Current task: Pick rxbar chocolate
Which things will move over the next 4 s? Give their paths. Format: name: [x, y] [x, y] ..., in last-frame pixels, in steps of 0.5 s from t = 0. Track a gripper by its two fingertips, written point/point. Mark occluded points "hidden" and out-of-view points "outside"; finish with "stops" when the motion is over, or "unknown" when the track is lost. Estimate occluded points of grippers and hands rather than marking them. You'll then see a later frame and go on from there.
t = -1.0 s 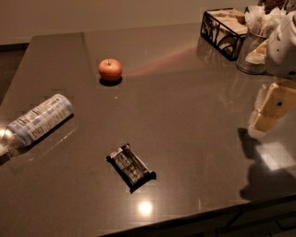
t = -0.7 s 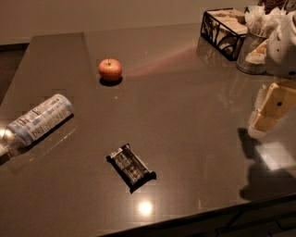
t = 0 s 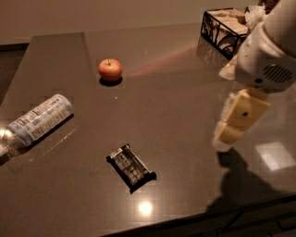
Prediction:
black rxbar chocolate bar: [131, 168] [131, 168] [131, 168] [131, 168] [131, 168] [132, 165] [133, 159] [136, 152] [148, 126]
robot gripper: [220, 148]/[221, 74] [186, 169]/[196, 91] [157, 185]/[173, 113] [134, 198]/[155, 130] [123, 203]/[145, 138] [124, 189]/[139, 150] [132, 171]/[138, 155] [136, 164]/[142, 148] [150, 137]/[156, 123]

